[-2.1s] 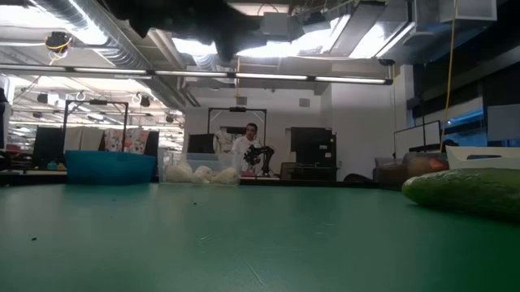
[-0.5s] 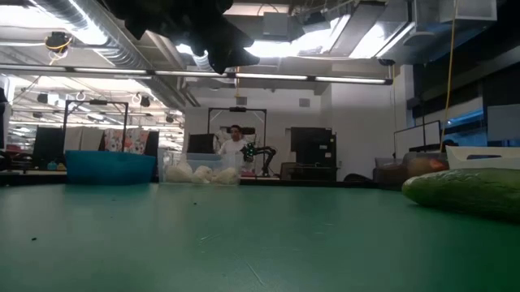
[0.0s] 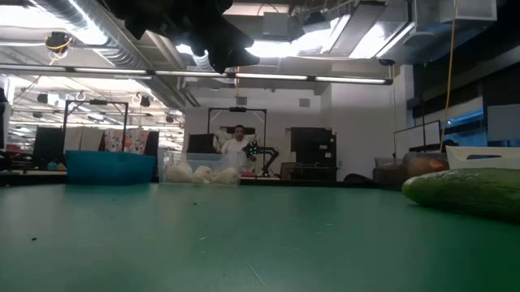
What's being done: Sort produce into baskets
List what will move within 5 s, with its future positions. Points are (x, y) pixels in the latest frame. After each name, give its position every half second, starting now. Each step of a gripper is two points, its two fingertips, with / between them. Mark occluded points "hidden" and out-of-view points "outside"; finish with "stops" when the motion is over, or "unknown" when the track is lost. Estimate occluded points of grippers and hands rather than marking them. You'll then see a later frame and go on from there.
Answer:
green cucumber: (502, 193) (502, 193) (502, 193) (502, 193) (502, 193) (502, 193) (505, 193) (514, 191) (509, 191) (494, 190) (464, 188)
robot's left gripper: (258, 60)/(251, 45) (258, 60)/(251, 44) (259, 57)/(252, 41) (308, 61)/(296, 49) (387, 68)/(368, 66) (411, 114)/(397, 121) (436, 155)/(437, 170) (346, 170)/(327, 169) (299, 113)/(276, 100) (256, 45)/(234, 27) (243, 14)/outside
robot's right gripper: outside outside outside outside outside outside outside outside outside/(514, 95) outside outside/(507, 212)

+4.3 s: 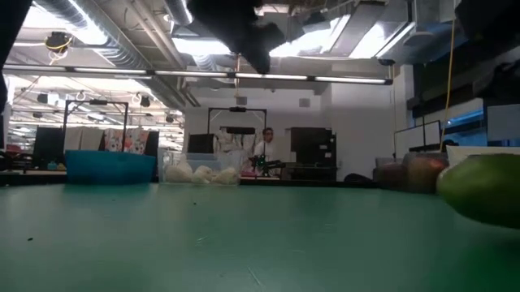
green cucumber: (505, 191) (476, 189) (447, 187) (418, 186) (418, 186) (420, 187) (414, 187) (424, 187) (420, 176) (459, 60) hidden
robot's left gripper: (264, 74)/(240, 55) (250, 17)/outside (239, 17)/outside (229, 46)/(214, 34) (265, 101)/(256, 98) (255, 104)/(245, 97) (251, 105)/(239, 98) (251, 105)/(240, 98) (249, 106)/(237, 99) stops
robot's right gripper: outside outside (455, 213)/(422, 209) (306, 112)/(296, 123) (408, 55)/(398, 68) (397, 157)/(405, 153) (377, 177)/(388, 181) (403, 194)/(399, 191) (389, 188)/(389, 186) (431, 66)/(424, 79) outside

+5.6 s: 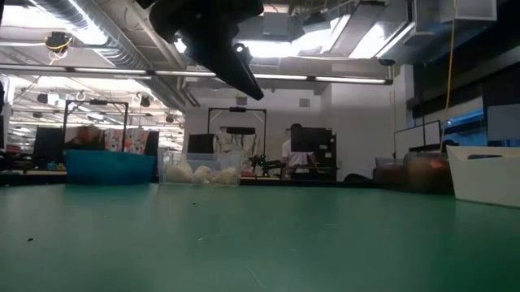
robot's left gripper: (260, 98)/(250, 90) (260, 98)/(250, 89) (260, 98)/(250, 90) (260, 98)/(250, 90) (261, 97)/(252, 89) outside outside outside outside outside outside

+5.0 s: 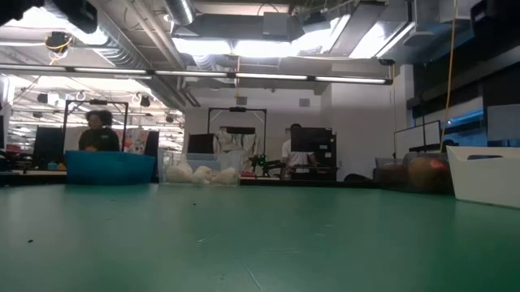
robot's left gripper: outside outside outside (68, 17)/outside (127, 60)/(106, 44) stops
robot's right gripper: outside outside outside outside outside/(496, 36) outside/(479, 7) (463, 21)/(426, 44) (430, 65)/(407, 83) (428, 70)/(406, 86) stops

